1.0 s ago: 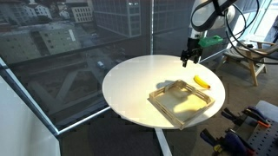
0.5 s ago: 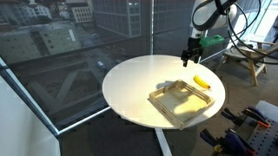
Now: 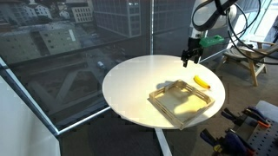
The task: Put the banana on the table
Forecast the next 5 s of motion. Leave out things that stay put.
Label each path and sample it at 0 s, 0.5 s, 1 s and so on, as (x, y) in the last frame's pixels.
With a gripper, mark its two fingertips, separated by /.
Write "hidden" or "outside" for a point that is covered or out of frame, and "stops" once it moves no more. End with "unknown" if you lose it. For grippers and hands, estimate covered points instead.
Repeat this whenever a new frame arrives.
gripper: (195, 63)/(185, 67) (193, 64)/(183, 67) (191, 62)/(181, 66) (193, 61)/(183, 65) (198, 61)/(187, 65) (203, 60)/(191, 64) (207, 58)/(195, 62) (211, 56)/(199, 60) (213, 52)/(201, 56) (215, 48)/(203, 51) (222, 47)/(210, 50)

